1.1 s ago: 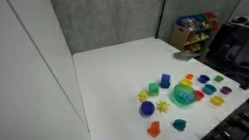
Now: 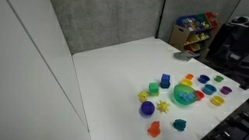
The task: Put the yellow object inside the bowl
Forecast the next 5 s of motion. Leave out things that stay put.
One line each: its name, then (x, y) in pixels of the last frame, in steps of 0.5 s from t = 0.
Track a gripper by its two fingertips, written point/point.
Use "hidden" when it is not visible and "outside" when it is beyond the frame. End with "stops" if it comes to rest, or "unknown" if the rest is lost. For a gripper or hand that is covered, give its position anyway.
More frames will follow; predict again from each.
yellow spiky toy: (163, 107) (163, 107) (163, 107) (163, 107) (163, 107) (163, 107) (163, 107) (163, 107) (164, 103) (164, 97) (170, 90)
gripper: outside/(232, 64) (213, 63)/(196, 69) (194, 72)/(182, 78) (186, 84)/(175, 89) (187, 87)/(176, 92) (183, 93)/(172, 97) (177, 98)/(167, 103) (171, 101)/(161, 107) (167, 103)/(161, 107) (162, 98)/(158, 100) (172, 89)/(168, 91)

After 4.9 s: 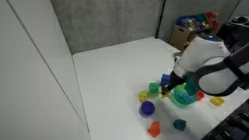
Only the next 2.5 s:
yellow spiky toy: (165, 93) (185, 83) (198, 86) (199, 104) (192, 98) (179, 93)
translucent green bowl: (185, 95) (185, 95) (187, 96) (193, 100) (189, 95) (184, 93)
light blue toy: (186, 97) (186, 97) (188, 98) (191, 101) (186, 95) (187, 95)
gripper: (167, 92)/(163, 94) (189, 82)/(184, 83) (206, 76)/(197, 78) (214, 74)/(200, 76) (220, 71)/(205, 73) (223, 69)/(208, 71)

